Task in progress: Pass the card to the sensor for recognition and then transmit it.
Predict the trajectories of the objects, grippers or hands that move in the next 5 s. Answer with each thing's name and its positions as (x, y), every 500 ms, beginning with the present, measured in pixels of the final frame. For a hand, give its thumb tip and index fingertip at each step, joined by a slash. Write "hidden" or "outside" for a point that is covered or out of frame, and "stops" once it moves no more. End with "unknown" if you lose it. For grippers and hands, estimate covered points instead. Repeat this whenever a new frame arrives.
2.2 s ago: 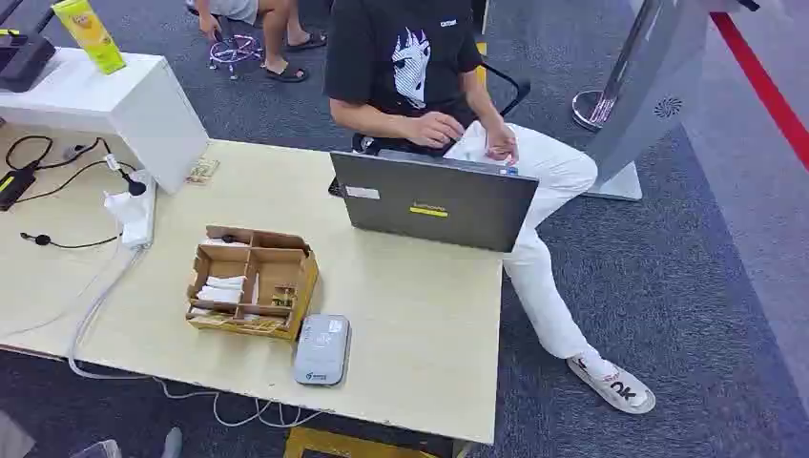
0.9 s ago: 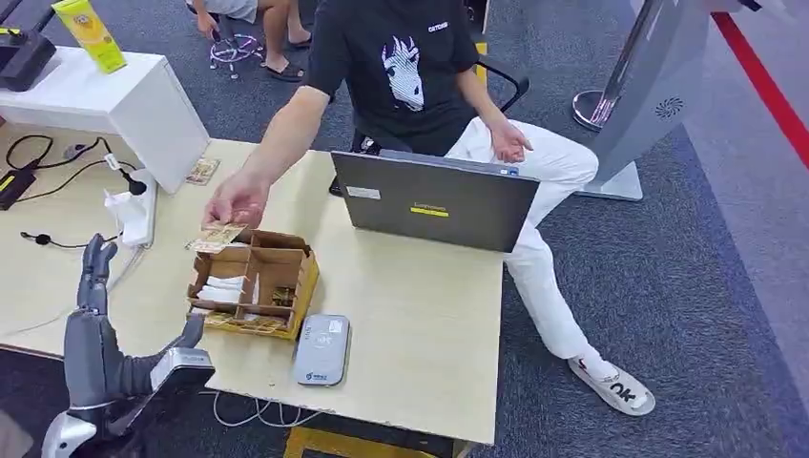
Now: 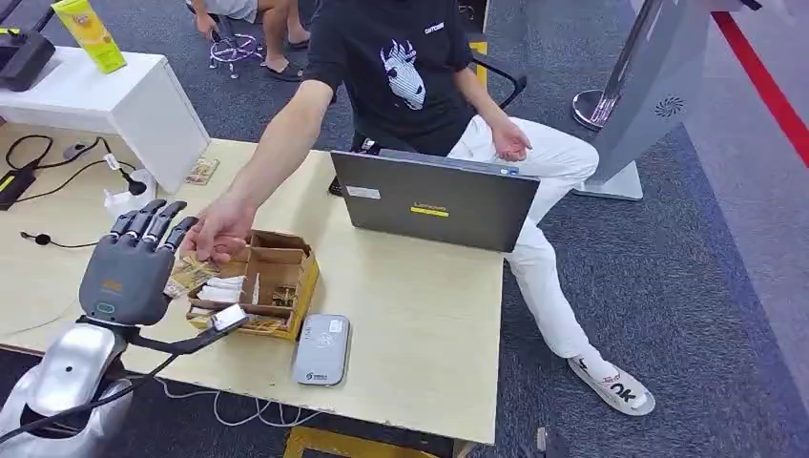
gold printed card: (190, 272) (211, 267) (232, 261) (252, 273) (272, 294) (292, 316) hidden hidden (313, 328) (304, 313) (287, 288)
left robot hand: (193, 271)/(195, 221) (211, 271)/(212, 233) (228, 271)/(229, 245) (248, 282)/(251, 262) (270, 302)/(276, 283) (292, 321)/(301, 304) (308, 342)/(319, 326) (313, 357)/(324, 341) (310, 344)/(321, 327) (297, 319)/(308, 301) (279, 297)/(288, 276)
human hand on the left: (202, 254)/(185, 249) (273, 208)/(262, 210) (343, 162)/(339, 170) (385, 144)/(386, 155) (407, 145)/(411, 156) (430, 146)/(437, 157) (398, 133)/(401, 142) (351, 124)/(345, 134) (301, 154)/(289, 173) (273, 184)/(259, 205) (266, 203)/(253, 215)

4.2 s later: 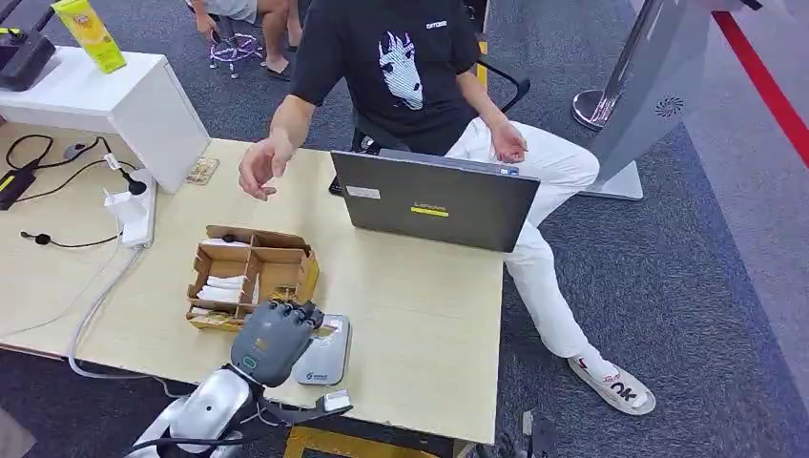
gold printed card: (313, 328) (297, 303) (281, 278) (264, 253) (271, 216) (278, 180) stops
left robot hand: (308, 333)/(320, 316) (290, 310)/(300, 291) (271, 288)/(280, 267) (253, 266)/(260, 242) (232, 261)/(229, 210) (211, 256)/(197, 178) (240, 304)/(240, 232) (269, 352)/(283, 286) (283, 361)/(300, 295) (257, 367)/(276, 304) (253, 354)/(269, 290)
human hand on the left: (277, 173)/(263, 199) (270, 192)/(257, 209) (263, 210)/(251, 219) (257, 229)/(245, 229) (260, 203)/(252, 207) (264, 177)/(258, 185) (356, 164)/(360, 173) (449, 151)/(461, 161) stops

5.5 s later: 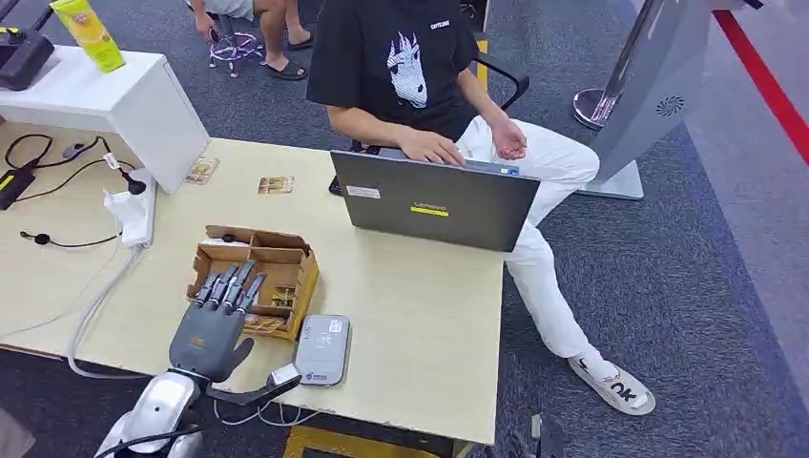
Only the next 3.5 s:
gold printed card: (262, 324) (263, 323) (264, 323) (263, 290) (261, 237) (259, 183) (381, 150) (460, 143)
left robot hand: (250, 342)/(263, 276) (249, 337)/(259, 292) (247, 333)/(256, 308) (243, 318)/(243, 289) (236, 296)/(224, 246) (230, 274)/(205, 203) (195, 288)/(114, 218) outside
human hand on the left: (451, 152)/(464, 163) (442, 137)/(454, 148) (433, 122)/(445, 134) (395, 124)/(400, 135) (338, 138)/(333, 147) (281, 151)/(265, 160) (375, 148)/(370, 164) (451, 143)/(456, 163)

